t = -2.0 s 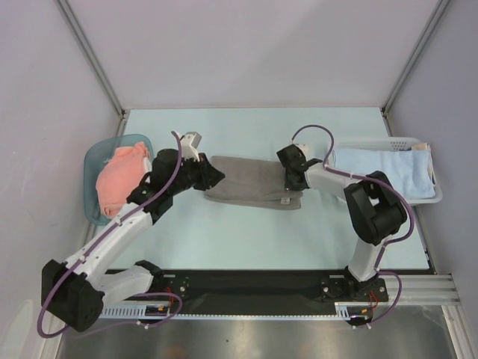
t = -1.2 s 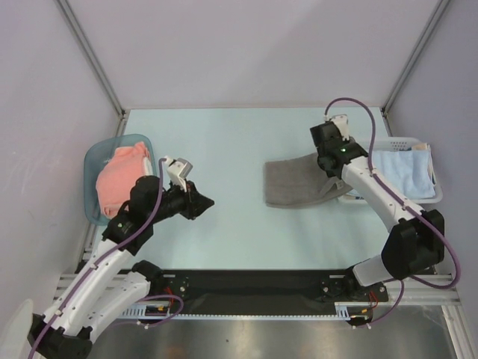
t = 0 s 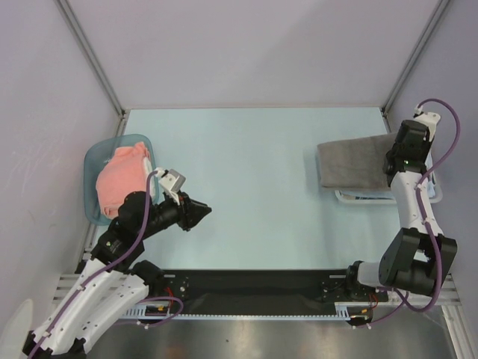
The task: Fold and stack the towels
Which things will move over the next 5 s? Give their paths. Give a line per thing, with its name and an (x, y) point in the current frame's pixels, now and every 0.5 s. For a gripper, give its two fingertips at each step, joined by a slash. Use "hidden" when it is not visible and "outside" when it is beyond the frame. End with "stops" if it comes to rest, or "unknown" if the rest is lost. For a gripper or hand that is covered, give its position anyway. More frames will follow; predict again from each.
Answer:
grey towel: (370, 162) (382, 166) stops
salmon pink towel: (122, 179) (122, 179) (122, 179) (122, 179) (123, 178) (125, 177) (130, 161) (180, 143) (214, 169) (221, 197) (221, 197)
robot's left gripper: (208, 206)/(211, 208) (209, 206)/(212, 208) (207, 204)/(211, 207) (161, 186)/(172, 182) (124, 196)/(132, 186) (129, 180)/(129, 180) (115, 148)/(115, 148) (162, 88)/(162, 88) (192, 120)/(194, 120) (195, 160)/(201, 157) (197, 213)/(201, 211)
robot's right gripper: (423, 155)/(423, 155) (420, 155)/(423, 156) (404, 135)/(430, 148) (290, 161)/(316, 163) (276, 175)/(301, 174) (278, 173)/(302, 173) (276, 174)/(300, 174) (276, 174)/(300, 174) (281, 172)/(306, 173) (274, 184)/(297, 184) (268, 196)/(283, 196)

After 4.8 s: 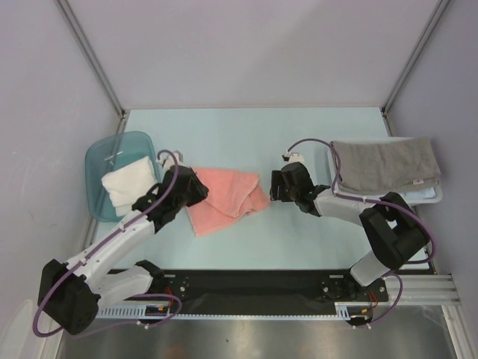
salmon pink towel: (221, 197) (221, 197) (221, 197) (221, 197) (226, 198) (235, 200) (247, 186) (248, 172) (247, 162) (247, 153) (251, 142)
robot's left gripper: (201, 191)/(206, 189) (194, 222)/(199, 218) (193, 228)/(199, 223) (196, 226)/(196, 226) (195, 220)/(195, 220) (200, 180)/(200, 180) (188, 127)/(188, 127) (176, 109)/(176, 109) (177, 75)/(177, 75) (191, 64)/(191, 64) (202, 51)/(202, 51)
robot's right gripper: (271, 192)/(287, 191) (262, 200)/(276, 199) (260, 200)/(271, 199) (266, 200)/(266, 200) (270, 196)/(270, 196) (277, 170)/(277, 170) (298, 125)/(298, 125) (308, 114)/(308, 114) (310, 74)/(310, 74) (302, 59)/(302, 59) (302, 52)/(302, 52)

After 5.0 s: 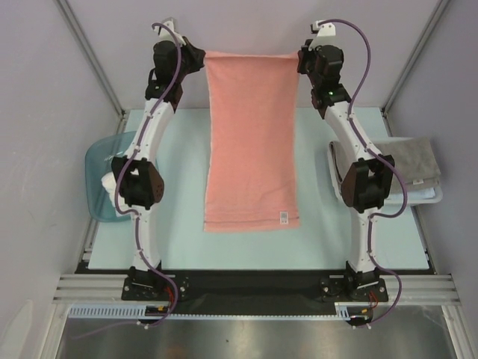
salmon pink towel: (252, 141) (253, 133) (253, 145) (253, 156) (253, 173) (254, 174) (253, 175) (253, 178) (254, 179) (254, 178) (254, 165)
robot's left gripper: (203, 52)/(203, 52) (204, 45)/(204, 45) (206, 61)/(206, 61) (204, 88)/(204, 88) (209, 139)/(209, 139) (210, 160)/(210, 160) (206, 168)/(206, 168) (206, 181)/(206, 181) (205, 186)/(205, 186) (206, 189)/(206, 189) (205, 104)/(205, 104)
robot's right gripper: (302, 52)/(302, 52) (303, 42)/(303, 42) (303, 58)/(303, 58) (305, 87)/(305, 87) (301, 149)/(301, 149) (303, 165)/(303, 165) (300, 175)/(300, 175) (299, 182)/(299, 182) (299, 186)/(299, 186) (300, 187)/(300, 187) (302, 104)/(302, 104)

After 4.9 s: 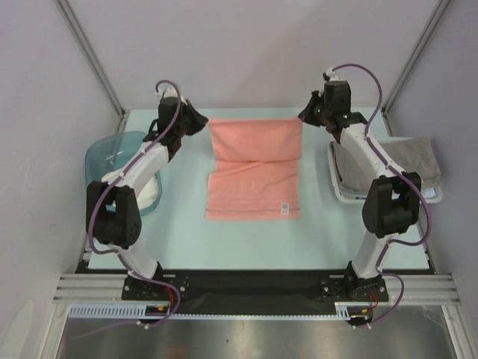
salmon pink towel: (254, 168) (252, 141) (252, 148) (251, 150) (251, 156) (251, 158) (251, 161) (251, 164) (251, 172) (251, 178) (252, 180)
robot's left gripper: (206, 119)/(206, 119) (207, 57)/(207, 57) (207, 74)/(207, 74) (201, 81)/(201, 81) (199, 93)/(199, 93) (196, 97)/(196, 97) (195, 104)/(195, 104) (193, 110)/(193, 110) (194, 128)/(194, 128) (193, 142)/(193, 142) (195, 154)/(195, 154)
robot's right gripper: (302, 117)/(302, 117) (301, 73)/(301, 73) (300, 79)/(300, 79) (301, 87)/(301, 87) (302, 98)/(302, 98) (304, 101)/(304, 101) (305, 106)/(305, 106) (304, 113)/(304, 113) (303, 129)/(303, 129) (302, 144)/(302, 144) (303, 159)/(303, 159)

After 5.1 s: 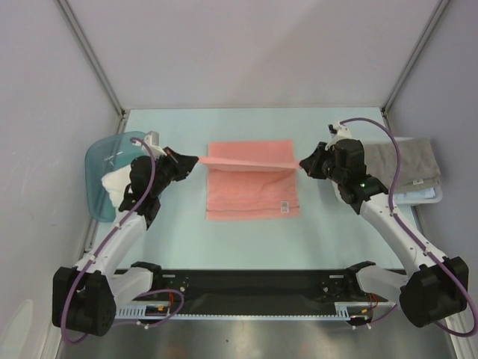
robot's left gripper: (196, 157)/(196, 157) (199, 180)/(199, 180) (201, 202)/(201, 202) (195, 202)/(201, 199) (203, 148)/(209, 144) (205, 146)/(211, 143) (210, 146)/(213, 144) (212, 141)/(212, 141) (212, 129)/(212, 129) (209, 133)/(209, 133) (209, 152)/(209, 152)
robot's right gripper: (303, 162)/(303, 162) (301, 186)/(301, 186) (299, 203)/(300, 203) (295, 195)/(307, 197) (287, 139)/(297, 142) (288, 141)/(297, 143) (288, 141)/(293, 143) (293, 136)/(293, 136) (295, 132)/(295, 132) (300, 133)/(300, 133) (301, 153)/(301, 153)

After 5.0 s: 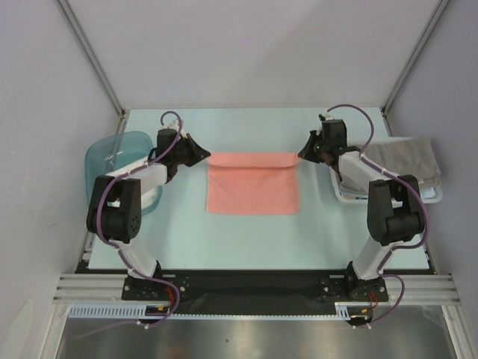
salmon pink towel: (252, 183) (252, 187) (253, 188) (253, 190) stops
robot's left gripper: (209, 154)/(209, 154) (209, 172)/(209, 172) (207, 177)/(207, 177) (207, 183)/(207, 183) (205, 184)/(205, 184) (205, 196)/(205, 196) (204, 193)/(204, 193) (203, 201)/(204, 201) (205, 184)/(208, 183) (216, 200)/(219, 200) (218, 202)/(220, 201)
robot's right gripper: (301, 155)/(301, 155) (301, 173)/(301, 173) (304, 177)/(304, 177) (302, 186)/(302, 186) (303, 189)/(303, 189) (303, 198)/(303, 198) (304, 196)/(304, 196) (301, 204)/(309, 206) (298, 187)/(307, 189) (289, 193)/(304, 195) (286, 191)/(293, 192)

